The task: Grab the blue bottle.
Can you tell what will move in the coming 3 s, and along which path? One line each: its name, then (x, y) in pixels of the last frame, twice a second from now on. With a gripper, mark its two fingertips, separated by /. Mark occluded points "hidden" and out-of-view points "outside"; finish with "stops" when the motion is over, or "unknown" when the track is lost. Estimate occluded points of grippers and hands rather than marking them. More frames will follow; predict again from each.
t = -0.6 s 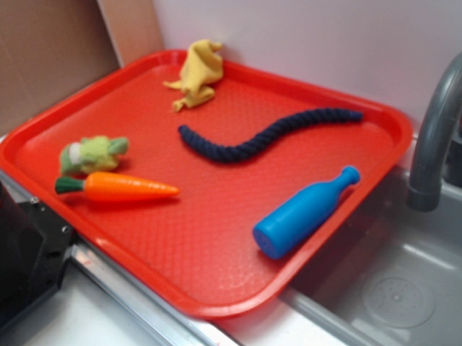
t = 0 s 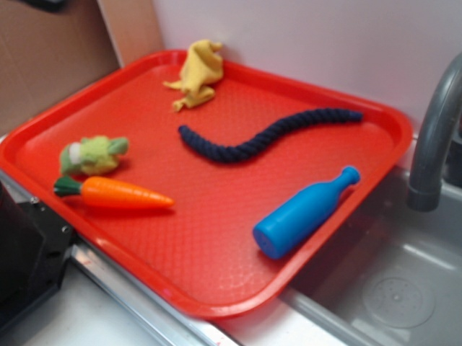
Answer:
blue bottle: (303, 214) (303, 214) (303, 214) (301, 214) (293, 211) (270, 188) (196, 92)
orange toy carrot: (113, 193) (112, 200) (110, 206) (105, 210) stops
black robot gripper: outside outside (211, 91)/(255, 134) (274, 163)/(316, 216) (279, 197)/(315, 241) (259, 179)/(286, 215) (187, 84)/(212, 117)

